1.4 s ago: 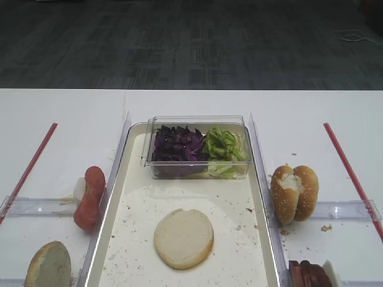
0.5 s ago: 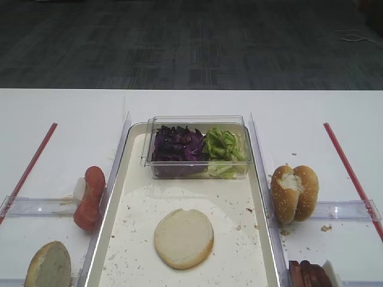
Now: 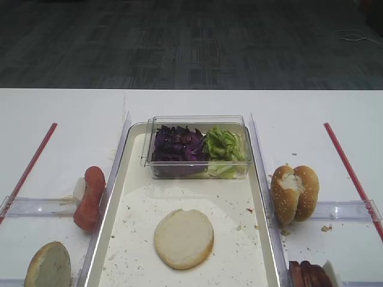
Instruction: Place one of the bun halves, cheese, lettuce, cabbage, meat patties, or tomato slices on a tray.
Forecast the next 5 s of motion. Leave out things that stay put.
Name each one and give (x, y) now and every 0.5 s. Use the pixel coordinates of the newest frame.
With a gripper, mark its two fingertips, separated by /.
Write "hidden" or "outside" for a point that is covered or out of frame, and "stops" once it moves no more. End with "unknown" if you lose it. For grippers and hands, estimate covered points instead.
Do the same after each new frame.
robot's right gripper: outside outside (347, 148)/(382, 146) (328, 127)/(360, 126) (311, 128)/(342, 128) (261, 139)/(289, 134) (211, 130)/(238, 122) (211, 136)/(234, 128) (210, 138)/(231, 129) (221, 143)/(227, 140) (224, 130)/(226, 129)

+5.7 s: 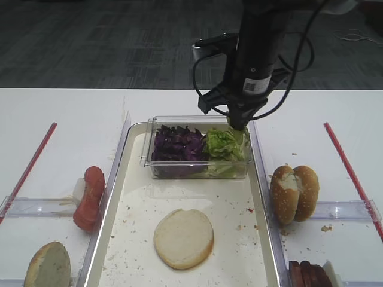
green lettuce leaf: (239, 138) (241, 185) (203, 210) (183, 222) (183, 226) (182, 231) (181, 238) (178, 237) stops
robot's right gripper: (235, 128)/(237, 127) (238, 180)/(240, 179) (187, 213)/(190, 211) (176, 221)/(178, 219) (176, 223)/(178, 221) (176, 224)/(180, 220) (175, 226)/(185, 216) (169, 230)/(189, 211) (167, 224)/(192, 200) (195, 148)/(221, 131) (281, 117)/(311, 109)

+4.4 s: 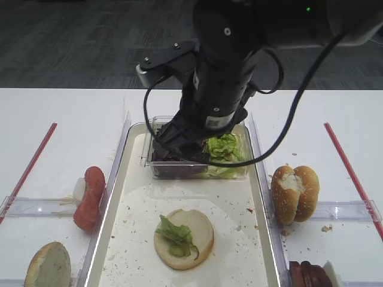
robot's right gripper: (185, 156)/(211, 137) (261, 121)/(289, 111) (344, 113)/(378, 110) (340, 120)/(381, 118) (373, 185)/outside outside outside outside stops

